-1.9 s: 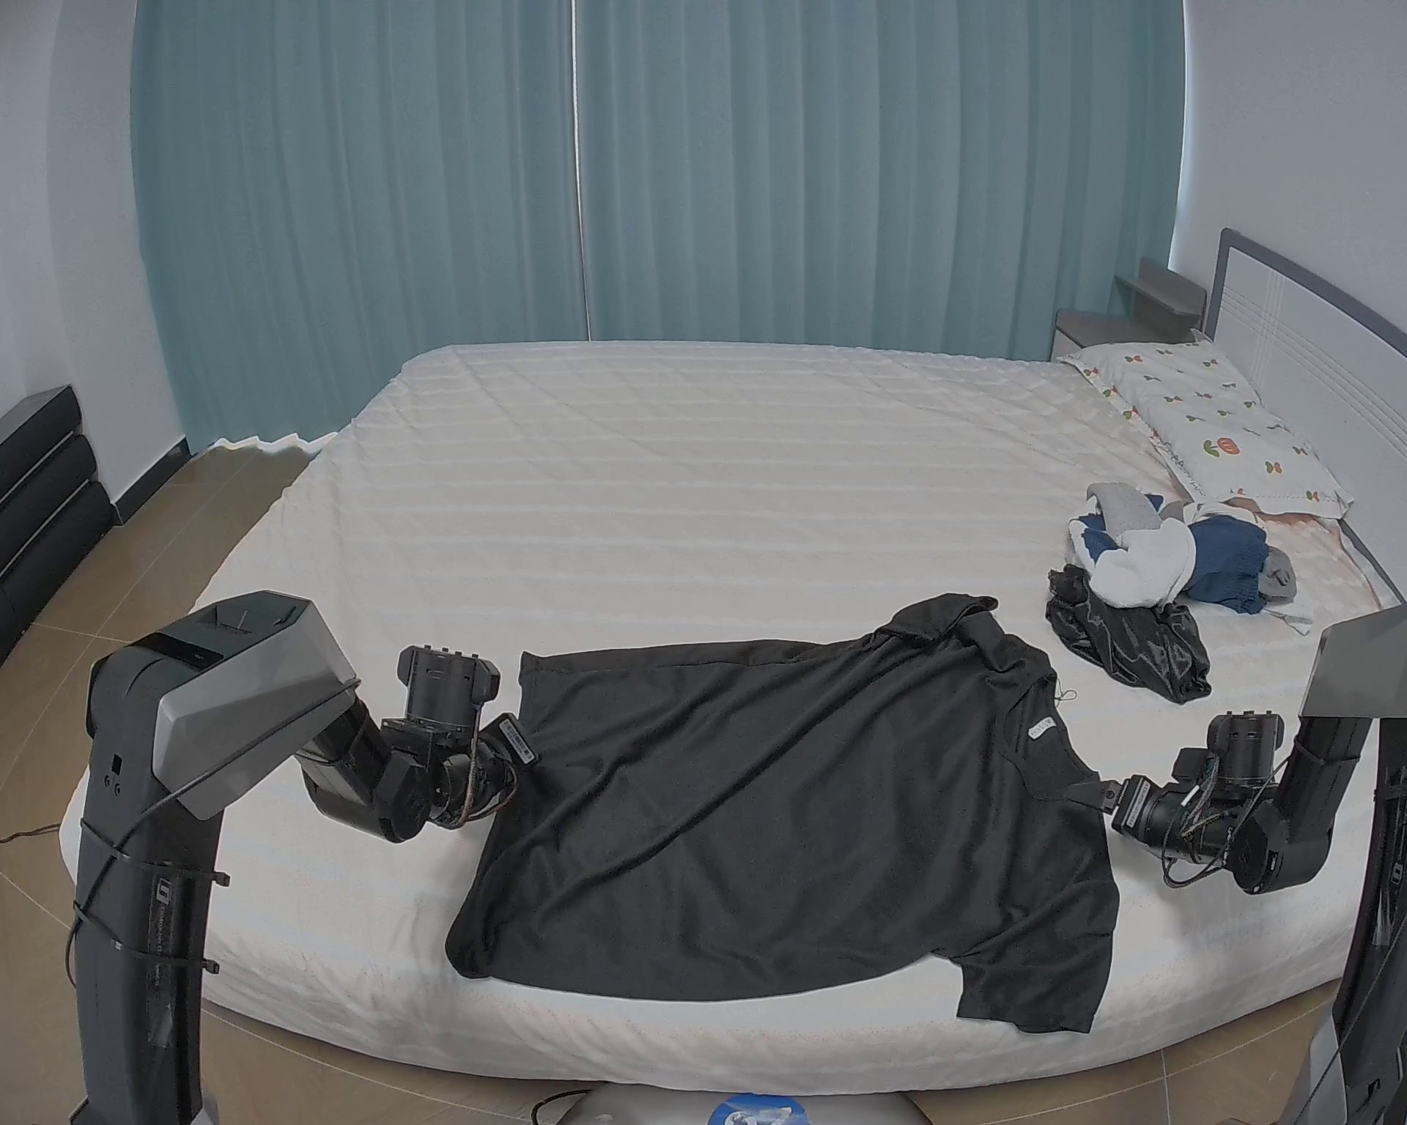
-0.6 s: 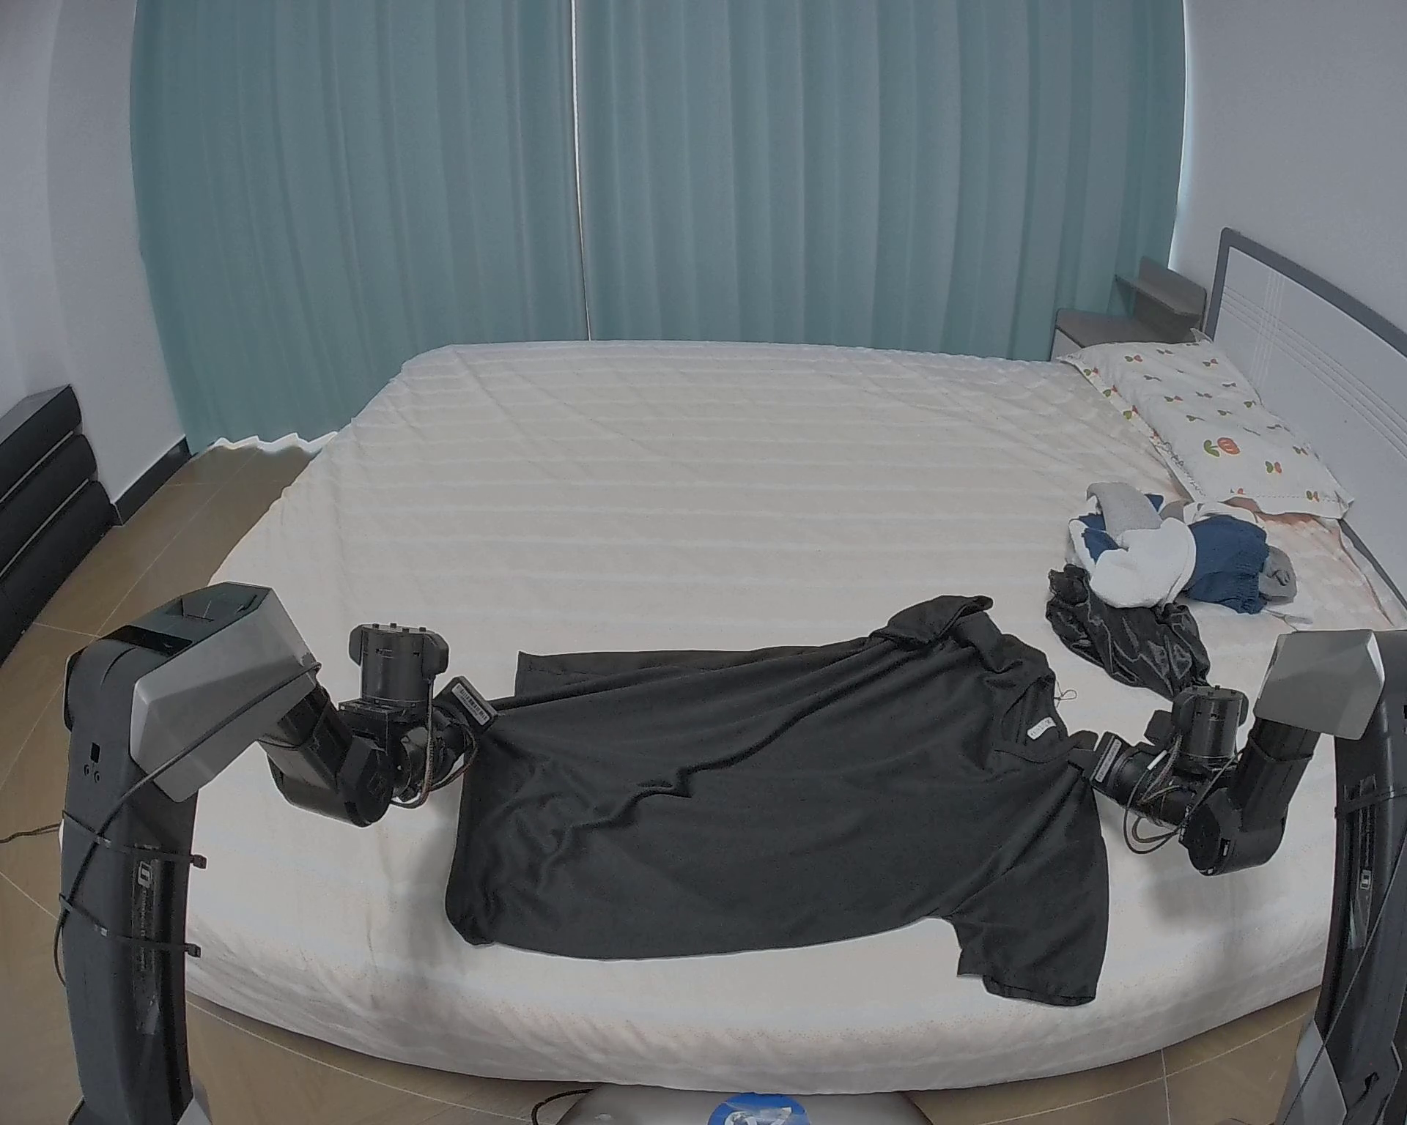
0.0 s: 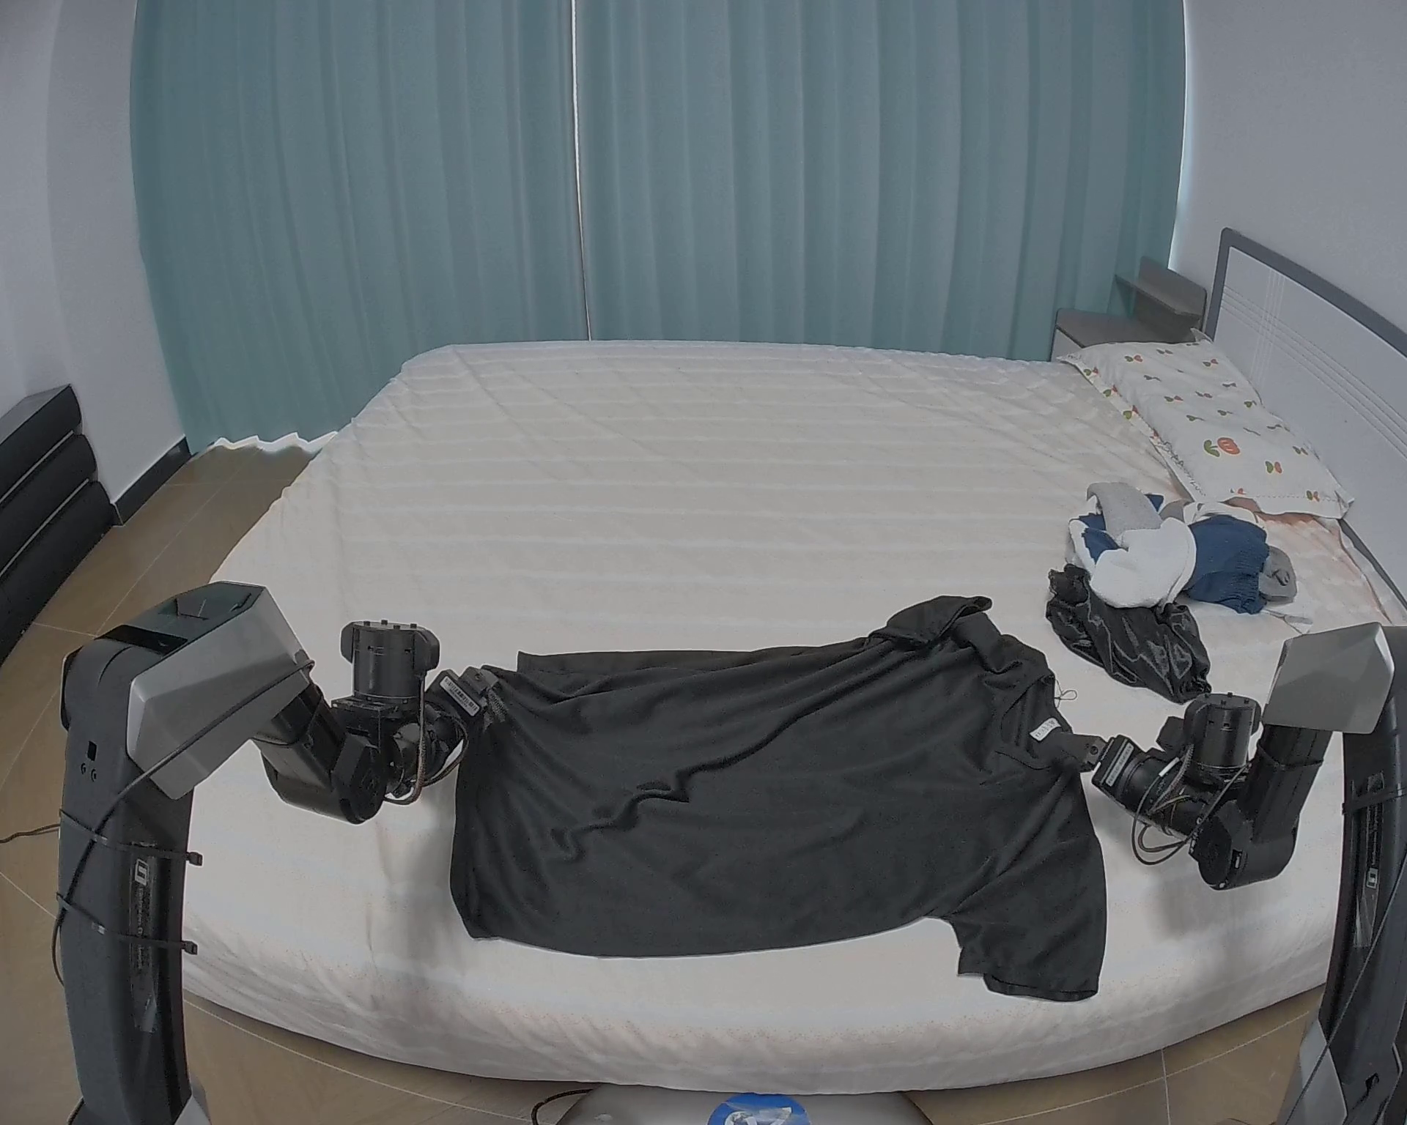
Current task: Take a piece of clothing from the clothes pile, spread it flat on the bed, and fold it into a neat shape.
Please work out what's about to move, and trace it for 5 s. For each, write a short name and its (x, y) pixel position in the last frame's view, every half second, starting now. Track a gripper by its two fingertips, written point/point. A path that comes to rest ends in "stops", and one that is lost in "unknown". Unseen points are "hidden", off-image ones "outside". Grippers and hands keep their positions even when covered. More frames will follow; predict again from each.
robot's left gripper: (438, 745)/(491, 680) (413, 751)/(464, 680) (428, 849)/(488, 776) (441, 870)/(513, 808) (459, 892)/(526, 850) (462, 897)/(467, 894) (425, 900)/(430, 898) (424, 895)/(429, 894) (420, 892)/(425, 890) (414, 898)/(419, 896) (393, 947)/(399, 946)
robot's right gripper: (1062, 733)/(1108, 772) (1089, 778)/(1131, 826) (1088, 821)/(1127, 877) (1084, 828)/(1123, 883) (1080, 827)/(1120, 882) (1071, 835)/(1113, 888) (1056, 852)/(1101, 902) (1036, 874)/(1090, 919) (1063, 919)/(1072, 923) (1118, 960)/(1122, 960) (1129, 1005)/(1134, 1005)

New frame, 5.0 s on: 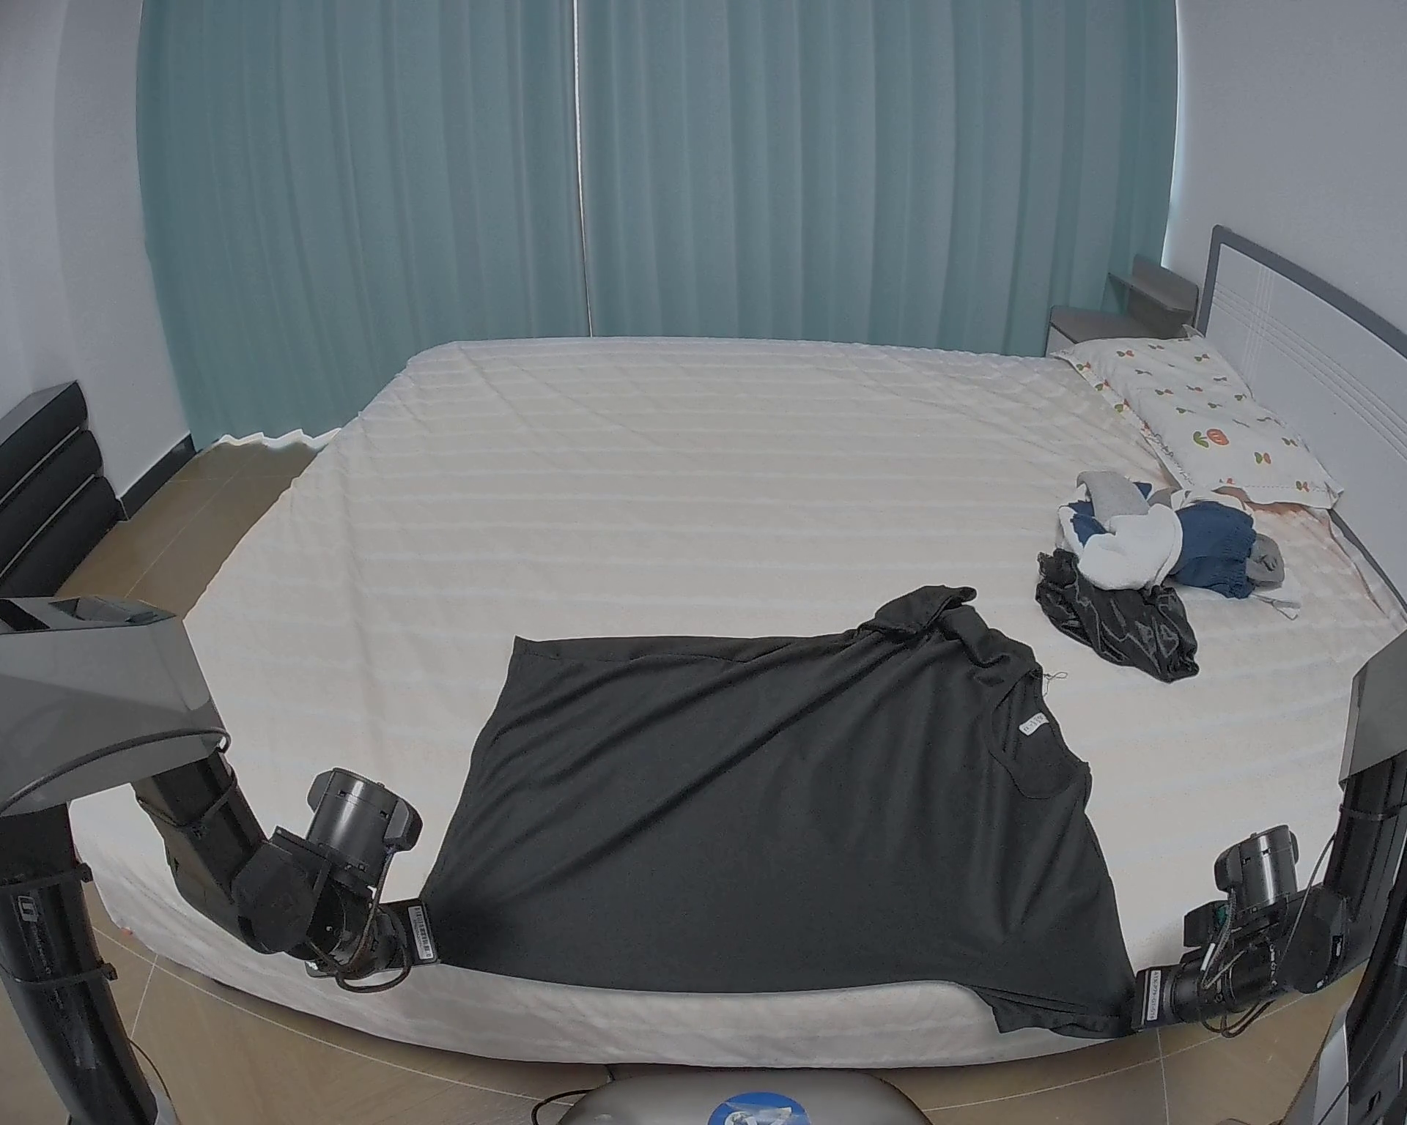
black T-shirt: (794, 811) (790, 812) (787, 813) (788, 842) (789, 877) (787, 879) (787, 879) (787, 879) (779, 878) stops
robot's left gripper: (393, 947)/(399, 946) (393, 948)/(415, 944) (363, 918)/(457, 887) (384, 875)/(465, 819) (404, 812)/(474, 743) (460, 683)/(521, 614) (482, 713)/(543, 658) (503, 708)/(512, 700) (478, 684)/(482, 680) (457, 677)/(460, 673) (428, 704)/(479, 641)
robot's right gripper: (1129, 1005)/(1134, 1005) (1100, 975)/(1145, 974) (1113, 900)/(1180, 921) (1097, 821)/(1143, 873) (1088, 792)/(1120, 858) (1077, 807)/(1107, 876) (1075, 809)/(1104, 878) (1075, 809)/(1103, 878) (1075, 809)/(1103, 879) (1075, 809)/(1103, 878) (1084, 788)/(1111, 859)

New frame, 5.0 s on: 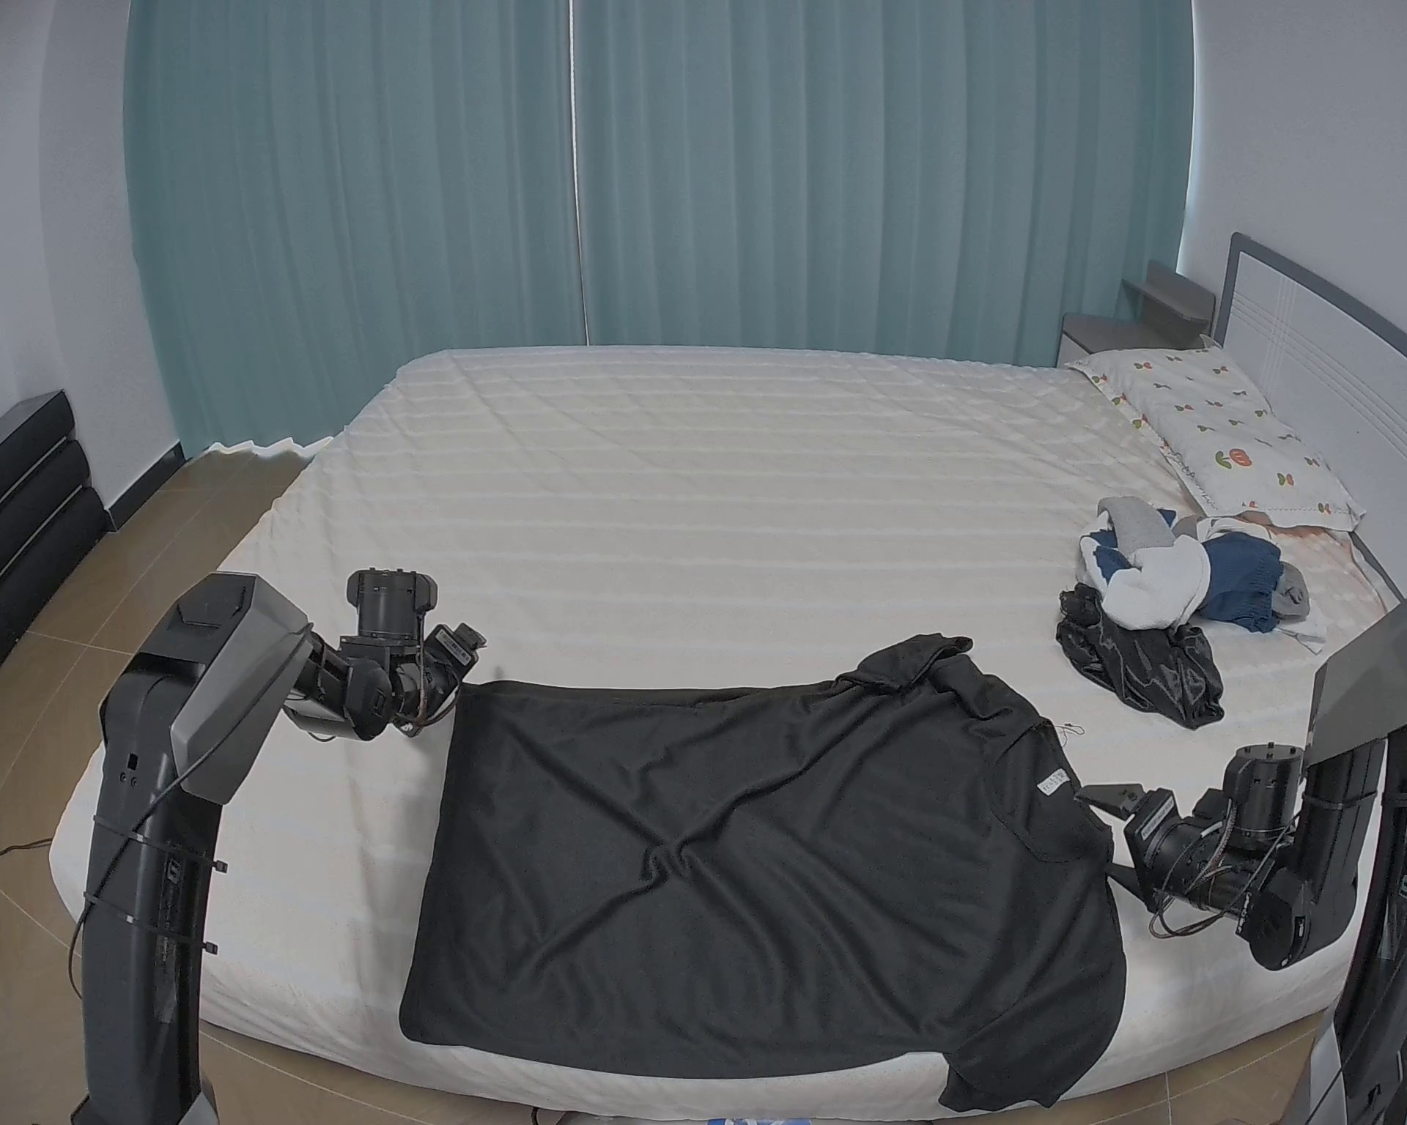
robot's left gripper: (428, 704)/(479, 641) (429, 727)/(475, 649) (431, 788)/(470, 701) (433, 813)/(471, 726) (434, 816)/(472, 729) stops
robot's right gripper: (1084, 788)/(1111, 859) (1037, 657)/(1068, 735) (911, 594)/(965, 661) (850, 636)/(913, 689) (878, 637)/(883, 640) (847, 587)/(870, 601) (848, 581)/(914, 619) (932, 577)/(994, 618) (929, 622)/(971, 647) (966, 615)/(970, 618) (988, 594)/(992, 597)

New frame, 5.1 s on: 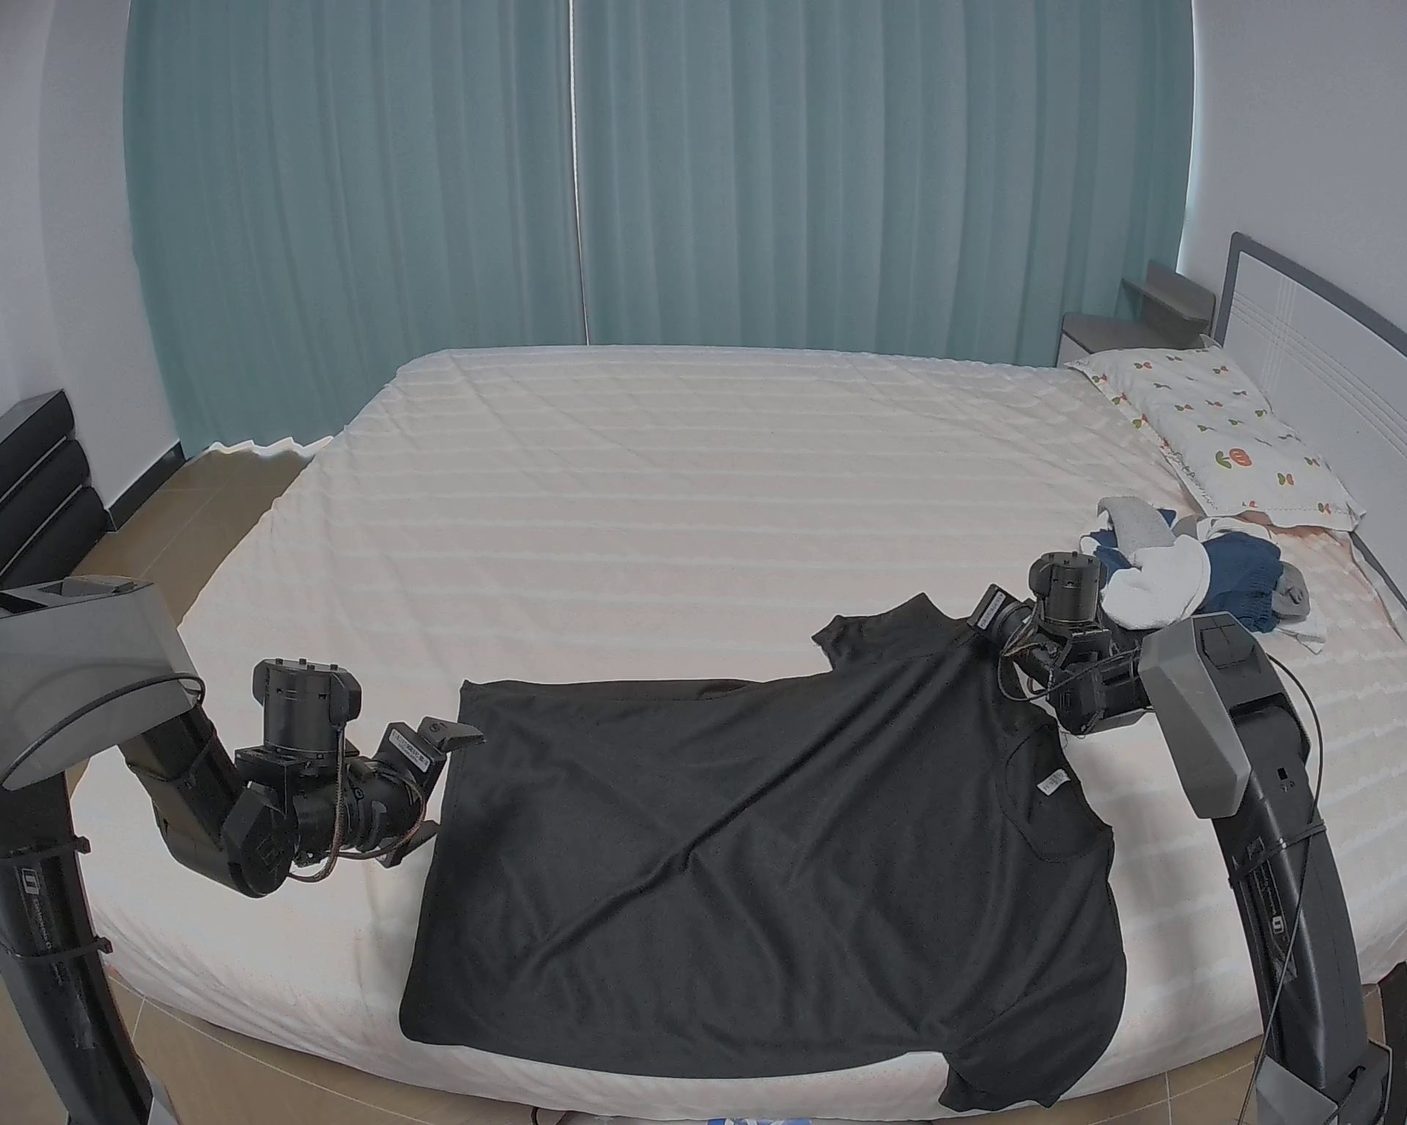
black T-shirt: (774, 868) (774, 868) (774, 868) (773, 867) (773, 866) (772, 864) (772, 864) (772, 860) (772, 849) (773, 847) (775, 837)
robot's left gripper: (439, 822)/(480, 737) (440, 784)/(479, 698) (450, 669)/(494, 593) (453, 695)/(499, 629) (468, 692)/(496, 660) (465, 661)/(468, 658) (461, 663)/(464, 660) (456, 659)/(459, 656) (445, 649)/(447, 646) (437, 672)/(466, 634) (422, 698)/(469, 633)
robot's right gripper: (989, 598)/(993, 600) (971, 590)/(1029, 628) (972, 596)/(1031, 635) (969, 606)/(1029, 644) (959, 599)/(1019, 637) (956, 601)/(1016, 638) (967, 621)/(1013, 649) (988, 621)/(992, 623) (993, 612)/(997, 615) (972, 606)/(1008, 626) (987, 621)/(1049, 655)

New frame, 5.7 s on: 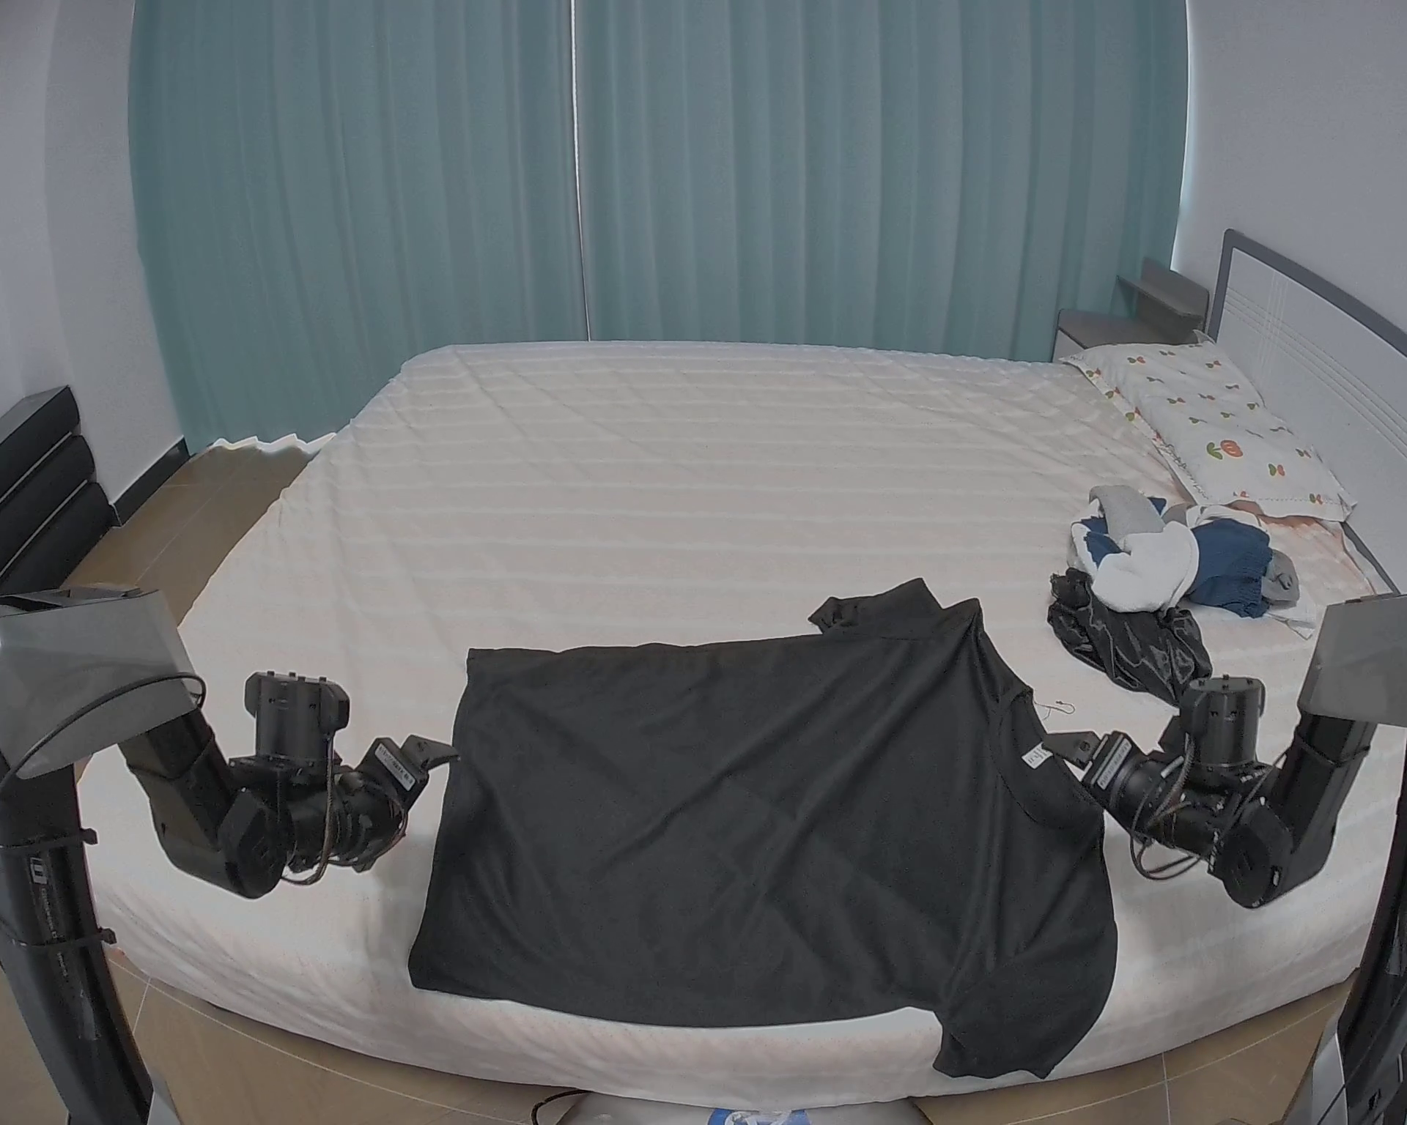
black T-shirt: (778, 824) (780, 784) (780, 782) (780, 782) (780, 782) (779, 782) (777, 784) (776, 783) (780, 773) stops
robot's left gripper: (404, 827)/(456, 754) (413, 905)/(483, 851) (421, 923)/(500, 879) (424, 917)/(506, 882) (445, 906)/(455, 901) (433, 914)/(438, 912) (416, 935)/(421, 933) (410, 929)/(415, 927) (414, 904)/(419, 902) (430, 871)/(434, 868) (433, 876)/(437, 873)
robot's right gripper: (1050, 733)/(1103, 788) (1075, 784)/(1108, 852) (1072, 800)/(1106, 867) (1071, 800)/(1106, 867) (1070, 805)/(1106, 870) (1070, 846)/(1119, 894) (1052, 869)/(1107, 905) (1051, 852)/(1101, 887) (1085, 824)/(1087, 826) (1056, 788)/(1090, 817) (1065, 847)/(1107, 872)

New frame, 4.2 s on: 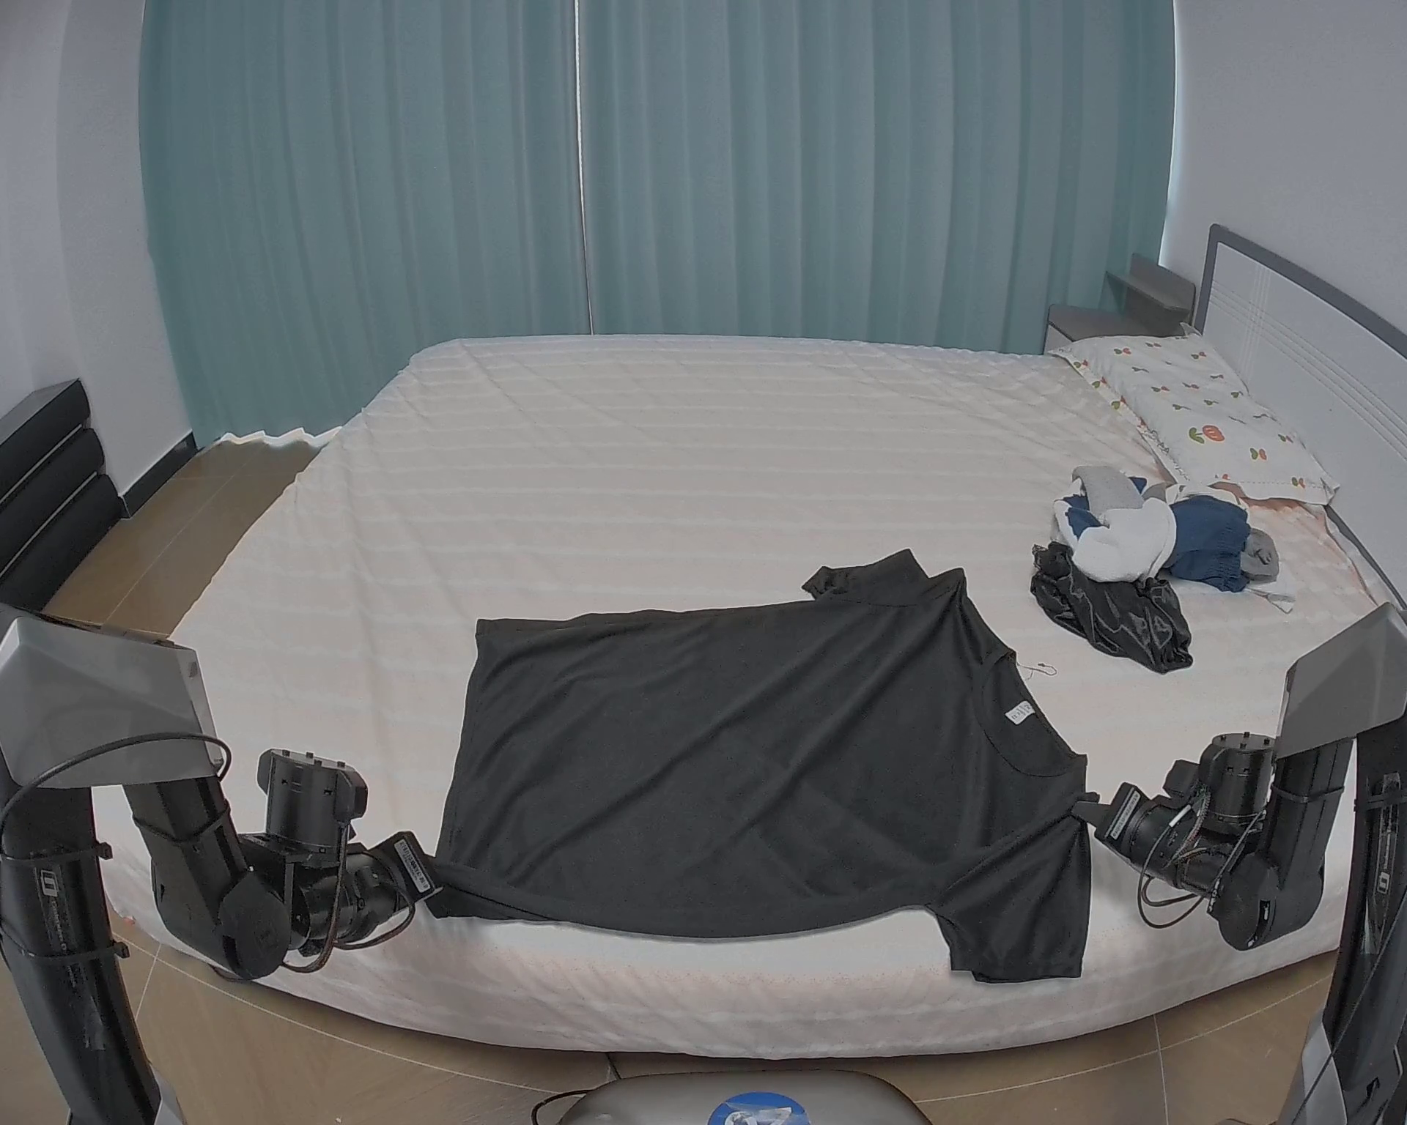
black T-shirt: (783, 767) (783, 769) (783, 771) (783, 771) (784, 771) (786, 773) (786, 780) (784, 792) (780, 809) (776, 823) (770, 823)
robot's left gripper: (423, 875)/(427, 872) (432, 872)/(436, 870) (433, 878)/(437, 875) (433, 878)/(437, 875) (434, 878)/(438, 875) (431, 881)/(435, 878) (416, 873)/(420, 870) (390, 906)/(394, 905) (372, 933)/(377, 932) (360, 980)/(366, 980) (363, 969)/(368, 969)
robot's right gripper: (1081, 801)/(1084, 803) (1064, 789)/(1105, 828) (1056, 869)/(1100, 890) (1037, 889)/(1085, 902) (1054, 899)/(1069, 903) (1084, 924)/(1087, 925) (1094, 969)/(1097, 970) (1105, 1003)/(1108, 1003) (1112, 1020)/(1115, 1021) (1112, 1036)/(1115, 1036) (1118, 990)/(1122, 990)

